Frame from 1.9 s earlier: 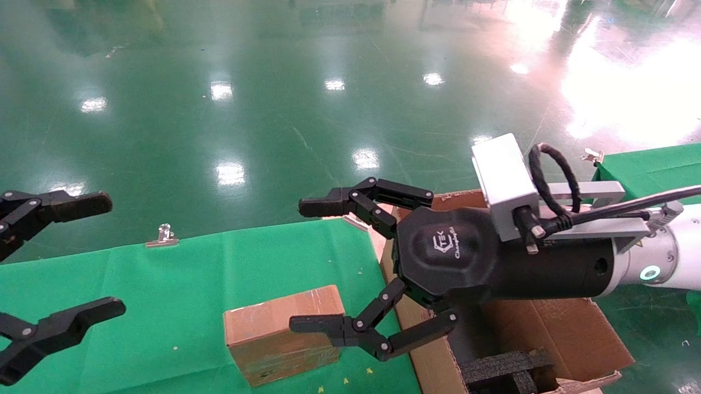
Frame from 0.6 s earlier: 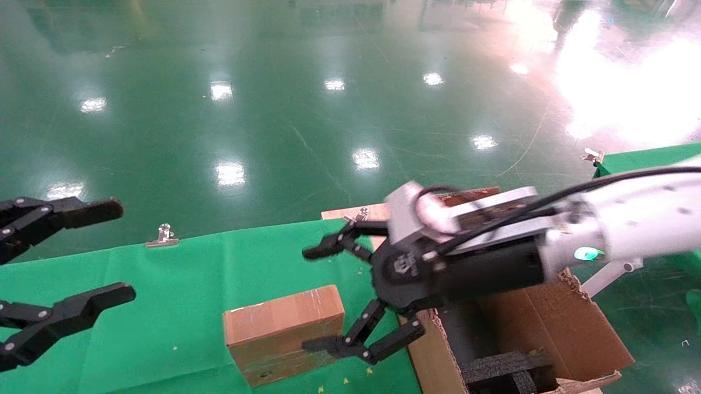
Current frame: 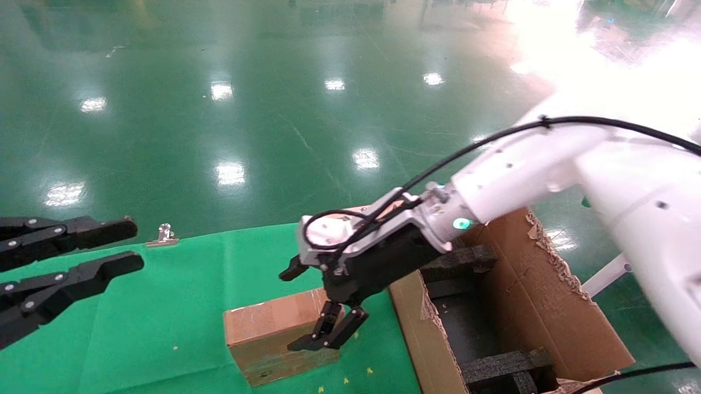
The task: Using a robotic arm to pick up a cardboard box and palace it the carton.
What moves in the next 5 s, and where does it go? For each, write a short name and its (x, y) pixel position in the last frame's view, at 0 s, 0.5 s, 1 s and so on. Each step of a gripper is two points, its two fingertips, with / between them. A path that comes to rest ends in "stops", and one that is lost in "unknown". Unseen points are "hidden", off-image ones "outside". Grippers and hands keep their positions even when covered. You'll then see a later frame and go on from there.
small brown cardboard box: (285, 335) (285, 335) (285, 335) (285, 336) (287, 323) (299, 251) (310, 178) (441, 208) (533, 246) (547, 271) (529, 275)
robot's left gripper: (43, 287)/(37, 242) (46, 270)/(44, 256) (46, 265)/(46, 260) (46, 275)/(43, 252) (37, 300)/(29, 234) (23, 321)/(12, 224) (19, 326)/(8, 222) stops
robot's right gripper: (290, 342)/(284, 284) (294, 347)/(280, 296) (301, 341)/(283, 293) (297, 339)/(280, 295) (291, 333)/(281, 306) (283, 272)/(276, 250) (335, 168)/(330, 141) (462, 164)/(461, 140) (547, 227)/(546, 205) (568, 260)/(567, 239) (544, 254)/(552, 240)

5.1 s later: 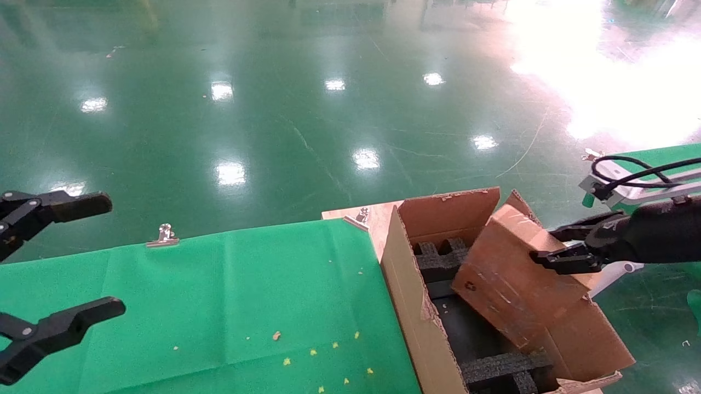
small brown cardboard box: (524, 277) (533, 272) (549, 267) (545, 276) (529, 287) (522, 294) (518, 301) (515, 306) (508, 310) (497, 316) (497, 316)
robot's right gripper: (542, 253)/(551, 240) (547, 246)/(559, 237) (558, 242)/(573, 235) (555, 248)/(571, 243) (534, 261)/(549, 256) (516, 277)/(529, 272) (513, 294)/(526, 289) (511, 301)/(525, 296) (509, 295)/(530, 287) (483, 239)/(514, 228) (424, 211)/(456, 196)

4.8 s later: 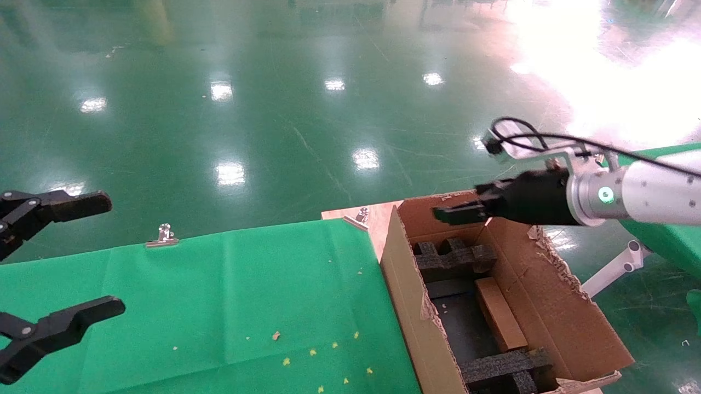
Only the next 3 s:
robot's right gripper: (445, 215)/(478, 201) (410, 212)/(442, 197) (370, 231)/(398, 206) (324, 256)/(347, 217) (293, 280)/(310, 223) (292, 302)/(300, 220) (305, 312)/(309, 216)

